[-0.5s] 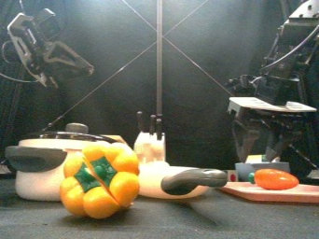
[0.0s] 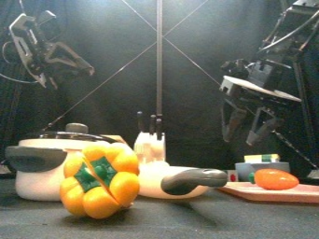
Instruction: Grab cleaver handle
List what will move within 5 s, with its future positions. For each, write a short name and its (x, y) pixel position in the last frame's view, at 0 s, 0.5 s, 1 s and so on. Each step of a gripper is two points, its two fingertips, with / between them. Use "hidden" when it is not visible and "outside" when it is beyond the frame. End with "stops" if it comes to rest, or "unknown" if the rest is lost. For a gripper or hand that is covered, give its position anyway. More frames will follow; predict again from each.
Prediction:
left gripper: (92, 75)/(93, 70) (100, 81)/(102, 76) (108, 88)/(110, 83) (116, 94)/(119, 89) (122, 78)/(124, 74) (120, 83)/(123, 78) (116, 64)/(119, 56) (116, 64)/(121, 47) (121, 76)/(126, 60) (117, 87)/(123, 77) (117, 98)/(125, 91)
right gripper: (226, 142)/(250, 145) (216, 136)/(239, 140) (207, 129)/(228, 134) (197, 122)/(218, 129) (200, 126)/(220, 132) (198, 130)/(219, 137) (197, 133)/(218, 139) (195, 135)/(215, 142) (195, 136)/(216, 143) (196, 137)/(217, 143) (198, 139)/(219, 144)

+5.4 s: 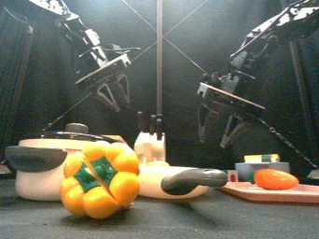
white toy cleaver with black handle: (142, 141) (142, 141) (142, 141) (142, 141) (142, 141) (142, 141) (141, 141) (140, 137) (133, 135) (133, 131) (132, 123)
white knife block: (150, 153) (150, 153) (150, 153) (150, 153) (150, 153) (150, 153) (149, 153) (147, 151) (142, 152) stops
left gripper: (118, 112)/(128, 107) (125, 114)/(141, 111) (130, 119)/(147, 117) (131, 123)/(151, 121) (132, 124)/(152, 123) (138, 124)/(145, 124) (138, 124)/(143, 124) (138, 119)/(143, 119) (131, 118)/(136, 118) (131, 114)/(136, 114) (131, 105)/(136, 105)
right gripper: (202, 142)/(223, 147) (206, 146)/(227, 150) (207, 147)/(228, 151) (208, 148)/(229, 152) (209, 148)/(230, 152) (209, 149)/(230, 153) (209, 149)/(230, 153) (209, 149)/(230, 153) stops

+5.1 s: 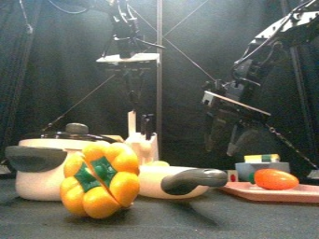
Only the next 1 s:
white toy cleaver with black handle: (132, 121) (130, 110) (127, 96)
left gripper: (131, 103)/(136, 103) (130, 92)/(135, 92) (125, 76)/(131, 76)

